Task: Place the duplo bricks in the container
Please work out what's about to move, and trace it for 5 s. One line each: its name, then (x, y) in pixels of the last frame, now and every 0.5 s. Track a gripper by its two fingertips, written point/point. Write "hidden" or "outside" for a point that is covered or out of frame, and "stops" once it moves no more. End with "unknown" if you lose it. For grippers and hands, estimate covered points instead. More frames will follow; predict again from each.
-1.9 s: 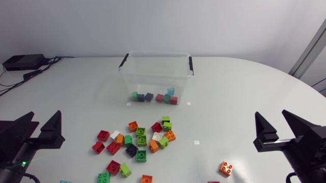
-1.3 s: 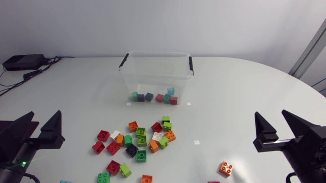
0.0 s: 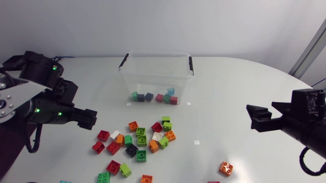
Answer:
red duplo brick: (103, 136) (103, 136) (103, 136) (103, 137) (103, 131) (102, 121) (103, 107) (116, 70) (138, 54) (157, 82) (165, 92)
orange duplo brick: (226, 168) (226, 168) (226, 168) (226, 168) (226, 168) (226, 168) (225, 168) (221, 150) (210, 126) (200, 97) (188, 79)
robot's left gripper: (73, 115)/(96, 122) (83, 125)/(104, 132) (90, 133)/(108, 139) (101, 135)/(109, 138) (101, 136)/(107, 138) (100, 119)/(107, 121) (102, 108)/(108, 109) (114, 70)/(121, 71) (136, 54)/(143, 55) (130, 50)/(146, 51) (95, 51)/(115, 58)
robot's right gripper: (243, 109)/(270, 106) (236, 120)/(260, 115) (231, 125)/(253, 116) (230, 144)/(248, 131) (230, 167)/(240, 149) (225, 178)/(231, 161) (223, 177)/(226, 167) (219, 159)/(222, 151) (207, 133)/(212, 127) (198, 106)/(203, 101) (184, 71)/(190, 68)

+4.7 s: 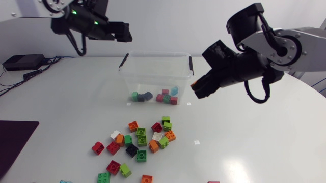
orange duplo brick: (196, 86) (184, 74) (172, 61) (162, 89) (154, 92) stops
red duplo brick: (98, 148) (98, 148) (98, 148) (98, 148) (98, 148) (99, 149) (96, 148) (95, 117) (109, 94) (123, 72) (136, 77)
red duplo brick: (213, 182) (213, 182) (213, 182) (213, 182) (213, 182) (213, 182) (213, 182) hidden hidden (201, 142) (196, 117)
robot's left gripper: (114, 41)/(133, 42) (90, 67)/(109, 77) (89, 105)/(105, 118) (81, 131)/(96, 144) (88, 141)/(100, 152) (95, 149)/(101, 154) (93, 150)/(96, 154) (92, 121)/(96, 124) (106, 92)/(110, 94) (122, 67)/(126, 68) (133, 62)/(139, 63)
robot's right gripper: (192, 91)/(198, 86) (179, 61)/(185, 58) (167, 59)/(173, 56) (160, 58)/(175, 50) (181, 75)/(200, 61) (201, 144)/(211, 120) outside/(218, 162) outside/(212, 174) outside (204, 170)/(204, 162) (193, 124)/(195, 118)

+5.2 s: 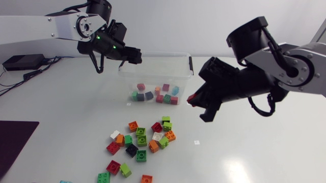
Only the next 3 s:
red duplo brick: (193, 100) (181, 70) hidden (166, 81) (165, 93) stops
robot's left gripper: (129, 61)/(142, 64) (80, 51)/(100, 58) (65, 80)/(81, 93) (66, 116)/(72, 137) (69, 143)/(66, 171) (73, 155)/outside (75, 169)/outside
robot's right gripper: (190, 107)/(193, 102) (176, 71)/(180, 67) (168, 59)/(173, 57) (163, 58)/(168, 56) (158, 62)/(174, 54) (161, 71)/(177, 62) (161, 71)/(177, 62)

